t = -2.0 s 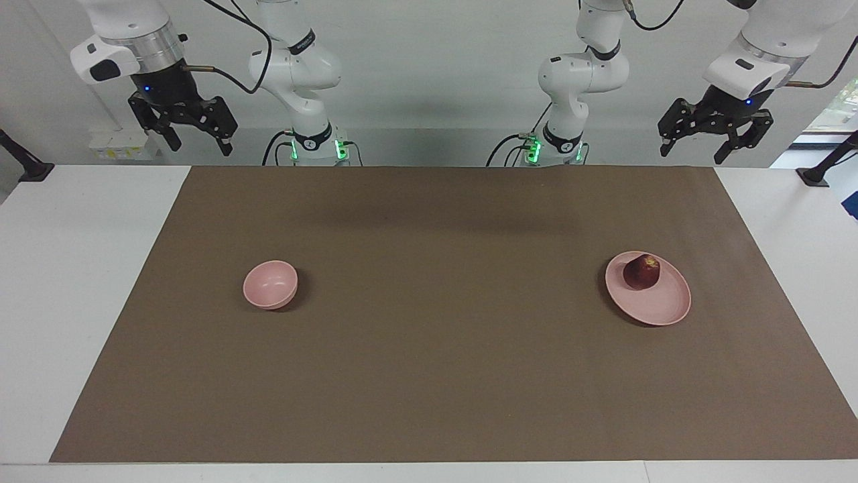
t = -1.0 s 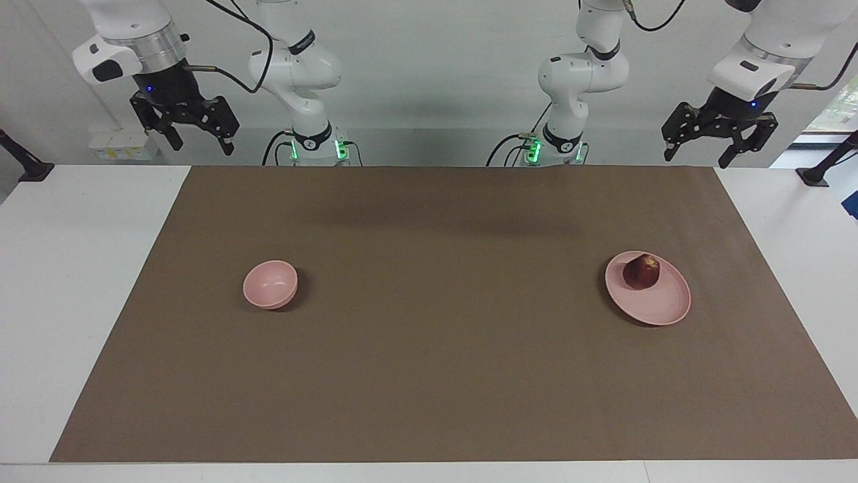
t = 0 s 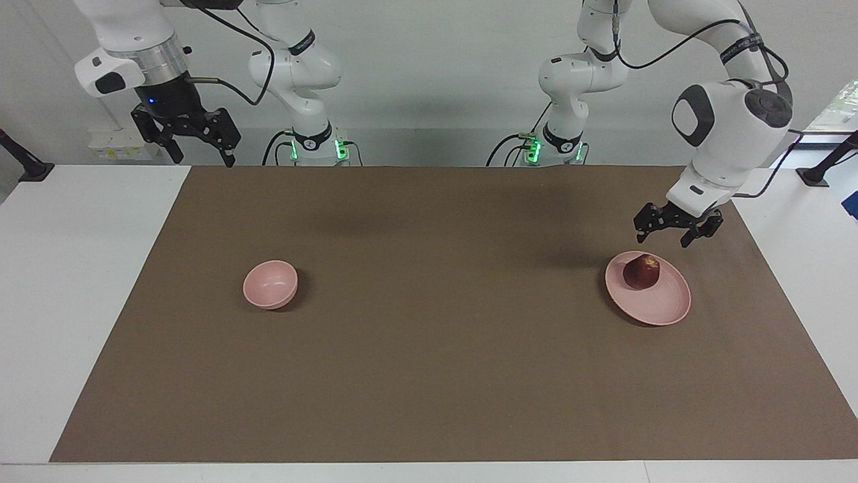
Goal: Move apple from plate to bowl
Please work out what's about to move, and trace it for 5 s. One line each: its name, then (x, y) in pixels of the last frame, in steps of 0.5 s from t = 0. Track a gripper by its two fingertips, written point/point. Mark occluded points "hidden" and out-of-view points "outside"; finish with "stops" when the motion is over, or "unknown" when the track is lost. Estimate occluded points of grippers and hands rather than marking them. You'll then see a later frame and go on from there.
dark red apple: (642, 271) (642, 271) (642, 272) (638, 270) (610, 262) (558, 252) (518, 247) (505, 242) (499, 239) stops
robot's left gripper: (640, 242)/(681, 245) (633, 267)/(670, 271) (628, 272)/(660, 275) (629, 274)/(654, 277) (609, 259)/(631, 265) (549, 243)/(565, 254) (510, 238)/(527, 253) (495, 233)/(512, 248) (483, 230)/(501, 246) stops
robot's right gripper: (182, 161)/(230, 164) (262, 221)/(310, 216) (354, 243)/(396, 240) (396, 235)/(433, 237) (420, 233)/(451, 242) (454, 237)/(472, 257) (477, 236)/(489, 260) stops

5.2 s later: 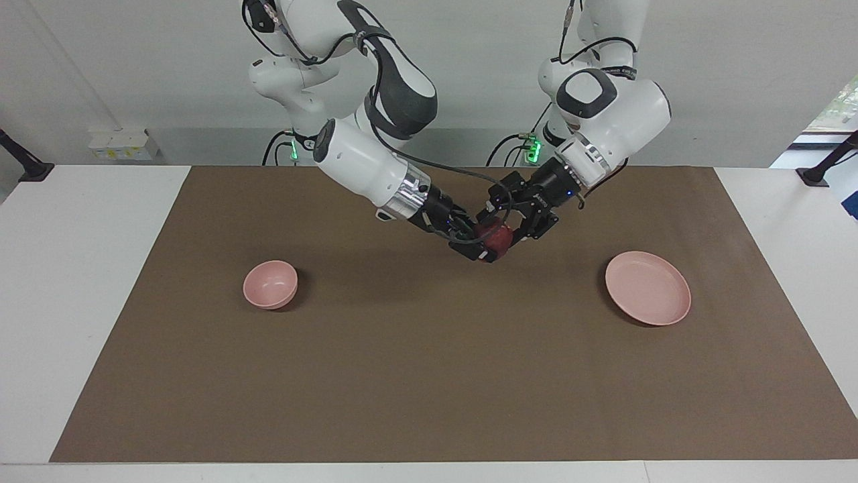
dark red apple: (495, 237) (495, 239) (495, 239) (492, 240) (485, 240) (444, 251) (369, 267) (310, 276) (252, 281) (264, 279) (269, 279)
robot's left gripper: (480, 223)/(504, 244) (479, 222)/(505, 244) (479, 222)/(505, 244) (478, 222)/(505, 244) (478, 224)/(508, 245) (482, 226)/(512, 246) (511, 238)/(549, 253) (545, 237)/(586, 248) (589, 222)/(635, 229) (623, 187)/(673, 193) (624, 168)/(675, 174)
robot's right gripper: (483, 236)/(493, 257) (482, 237)/(492, 257) (482, 237)/(492, 258) (480, 238)/(489, 258) (471, 238)/(482, 257) (433, 250)/(447, 268) (354, 267)/(382, 276) (295, 283)/(329, 277) (235, 291)/(268, 281) (249, 287)/(280, 277) (253, 286)/(282, 277)

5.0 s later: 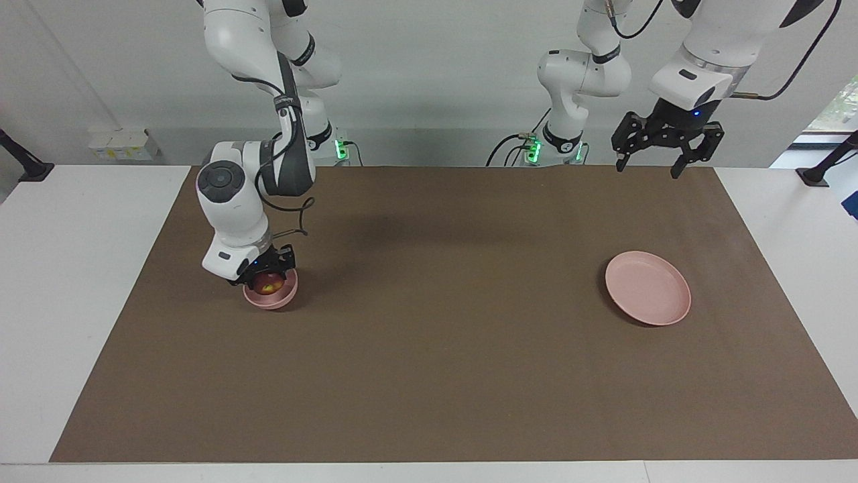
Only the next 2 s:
robot's left gripper: (621, 169)/(672, 175) (631, 167)/(681, 172) (632, 160)/(681, 165) stops
robot's right gripper: (252, 286)/(282, 277) (249, 286)/(289, 276) (245, 280)/(288, 274) (248, 241)/(293, 244) (197, 163)/(246, 170)

